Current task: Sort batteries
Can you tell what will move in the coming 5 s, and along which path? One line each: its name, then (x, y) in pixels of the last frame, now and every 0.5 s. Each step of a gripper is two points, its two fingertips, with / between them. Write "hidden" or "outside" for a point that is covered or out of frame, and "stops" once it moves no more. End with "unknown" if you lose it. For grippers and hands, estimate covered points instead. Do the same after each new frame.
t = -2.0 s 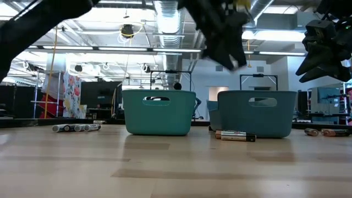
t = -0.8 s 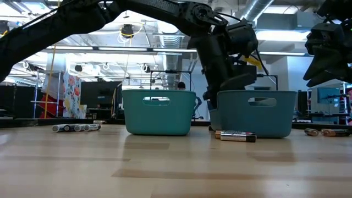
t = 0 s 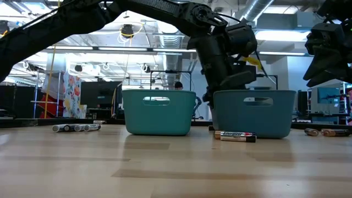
black and copper battery: (333, 131) (333, 131) (333, 131) (333, 131) (333, 131) (333, 131) (333, 131) (333, 131) (329, 131) (312, 105) (288, 64)
robot's left gripper: (232, 126)/(241, 125) (232, 121)/(243, 119) (221, 70)/(231, 61) (232, 66)/(238, 60) (202, 63)/(209, 54) (176, 46)/(183, 32) (176, 48)/(182, 34) (173, 52)/(180, 39) stops
robot's right gripper: (304, 80)/(308, 86) (304, 80)/(308, 86) (300, 77)/(304, 83) (294, 69)/(297, 76) (299, 77)/(301, 83) (330, 107)/(328, 109) (334, 123)/(332, 123) (346, 135)/(343, 134) (344, 137)/(343, 137) (338, 113)/(338, 113) (301, 72)/(301, 73)

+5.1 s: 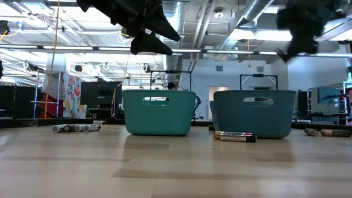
black and copper battery: (283, 56) (223, 26) (165, 61) hidden hidden hidden hidden hidden hidden hidden hidden
robot's left gripper: (173, 53)/(179, 40) (142, 49)/(144, 37) (120, 43)/(119, 35) (103, 48)/(103, 42) (100, 49)/(100, 44) (100, 50)/(100, 45) (99, 51)/(100, 46) (97, 55)/(98, 51) (97, 55)/(98, 49) (104, 41)/(99, 29) (101, 54)/(93, 42)
robot's right gripper: (284, 58)/(284, 59) (221, 29)/(221, 31) (167, 68)/(168, 69) (160, 104)/(161, 104) (166, 115)/(168, 116) (164, 115)/(167, 116) (164, 115)/(168, 116) (164, 79)/(167, 82) (188, 56)/(191, 60) (255, 31)/(257, 39) (314, 70)/(316, 79)

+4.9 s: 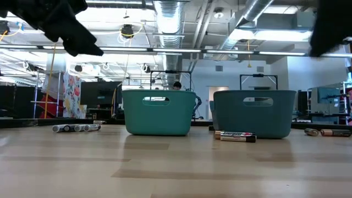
blue-gray plastic basket: (252, 114) (252, 114) (252, 114) (252, 114) (249, 114) (247, 114) (246, 114) stops
silver Energizer battery: (238, 138) (238, 138) (238, 138) (238, 138) (230, 136) (224, 135) stops
silver Energizer battery: (238, 134) (238, 134) (238, 134) (238, 134) hidden hidden hidden hidden (228, 133) stops
robot's left gripper: (103, 53)/(96, 41) (92, 50)/(79, 34) (91, 49)/(77, 32) (88, 55)/(73, 40) (88, 55)/(73, 41) (88, 55)/(73, 40) (88, 55)/(74, 40) (88, 55)/(74, 40) (89, 55)/(75, 40) stops
robot's right gripper: (309, 52)/(309, 62) (330, 148)/(333, 151) (271, 169)/(282, 163) (246, 157)/(255, 152) (232, 150)/(241, 146) (214, 142)/(222, 138) (210, 138)/(215, 133) (202, 88)/(207, 89) (235, 58)/(239, 63) (317, 40)/(326, 46) (296, 116)/(325, 125)

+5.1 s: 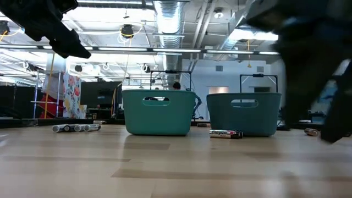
silver Energizer battery: (224, 134) (224, 134) (224, 134) (224, 134) (224, 134) (212, 134) (200, 134) (191, 134) (188, 134) stops
black and copper battery: (228, 134) (228, 134) hidden (228, 134) (228, 134) (216, 133) (205, 132) stops
robot's left gripper: (90, 55)/(77, 42) (89, 58)/(69, 54) (84, 65)/(64, 62) (84, 65)/(65, 62) (84, 65)/(64, 62) (84, 65)/(64, 62) (84, 65)/(64, 62) (84, 65)/(65, 62) (85, 65)/(65, 61) (85, 64)/(65, 61) (86, 63)/(66, 59)
robot's right gripper: (278, 128)/(315, 141) (213, 153)/(256, 175) (199, 143)/(232, 151) (220, 146)/(254, 151) (217, 144)/(249, 148) (198, 141)/(228, 146) (187, 139)/(218, 148) (179, 139)/(210, 148) (177, 143)/(201, 144) (186, 147)/(198, 145) (190, 148)/(196, 147)

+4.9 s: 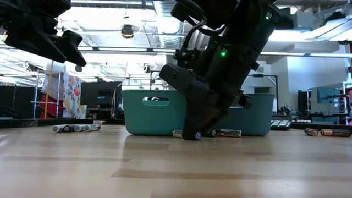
silver Energizer battery: (187, 135) (191, 135) (203, 116) (218, 45) hidden (248, 41) hidden hidden hidden hidden hidden
robot's left gripper: (85, 64)/(65, 60) (86, 63)/(67, 58) (85, 63)/(67, 57) (84, 64)/(69, 56) (84, 65)/(70, 54) (92, 64)/(87, 56) (102, 61)/(102, 63) (101, 67)/(106, 69) (98, 69)/(105, 72) (98, 71)/(106, 72) (103, 72)/(108, 72)
robot's right gripper: (189, 147)/(196, 146) (193, 148)/(197, 148) (206, 115)/(209, 115) (237, 40)/(240, 40) outside (250, 11)/(252, 12) (230, 80)/(233, 81) (231, 113)/(234, 114) (234, 122)/(237, 122) (233, 120)/(242, 121) (236, 64)/(243, 68)

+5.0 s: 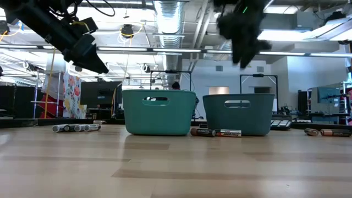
silver Energizer battery: (61, 128) (61, 128) (61, 128) (55, 128) (47, 128) (41, 128) (31, 128) (26, 128) (53, 105) (107, 73) (147, 54)
robot's left gripper: (103, 72)/(108, 72) (117, 55)/(121, 46) (83, 64)/(97, 61) (51, 110)/(74, 106) (43, 126)/(67, 121) (26, 138)/(52, 139) (16, 137)/(30, 139) (21, 136)/(25, 137) (46, 117)/(50, 116) (111, 65)/(113, 63) (182, 50)/(183, 49)
robot's right gripper: (236, 64)/(243, 68) (289, 31)/(292, 40) (304, 59)/(307, 66) (305, 62)/(306, 69) (303, 61)/(304, 68) (301, 58)/(302, 66) (298, 54)/(300, 63) stops

